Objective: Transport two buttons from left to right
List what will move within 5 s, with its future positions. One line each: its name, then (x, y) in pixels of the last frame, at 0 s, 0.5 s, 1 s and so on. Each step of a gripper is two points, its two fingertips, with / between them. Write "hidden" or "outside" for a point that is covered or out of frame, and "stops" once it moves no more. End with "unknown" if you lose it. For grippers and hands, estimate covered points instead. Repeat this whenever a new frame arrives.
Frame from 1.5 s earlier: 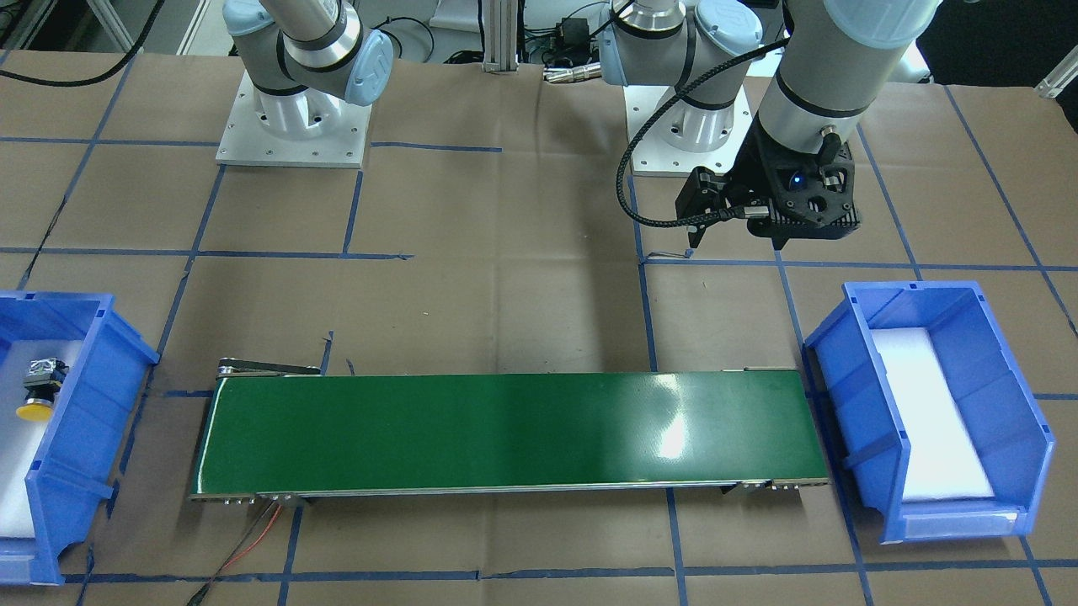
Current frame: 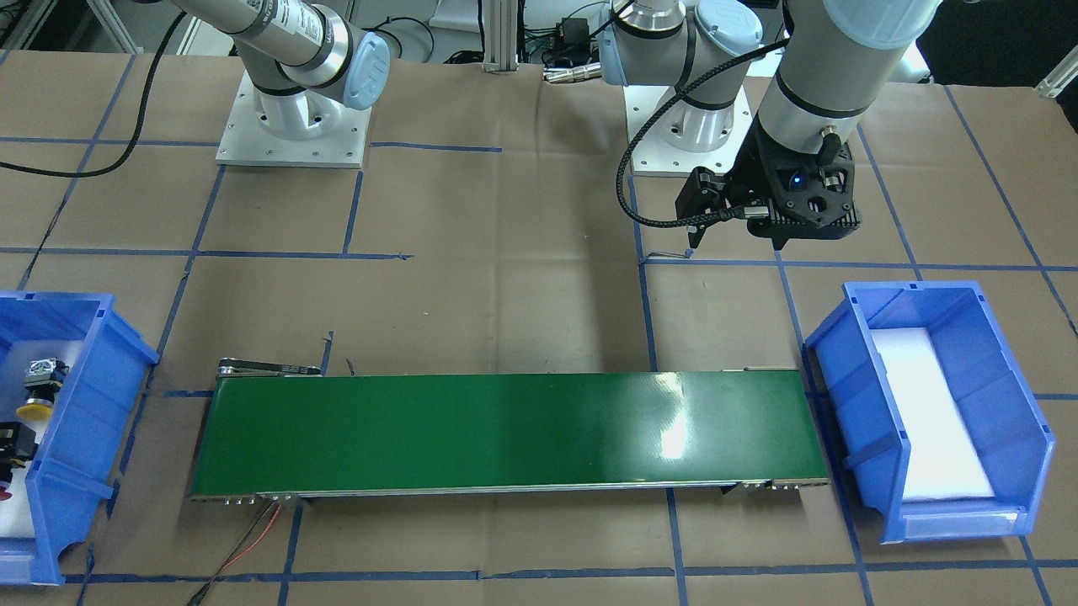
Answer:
robot's right gripper: (20, 454)/outside (29, 459)/outside (28, 458)/outside outside (48, 330)/outside (290, 284)/(197, 282) (325, 188)/(228, 191) (316, 149)/(227, 147) (320, 155)/(234, 154) stops

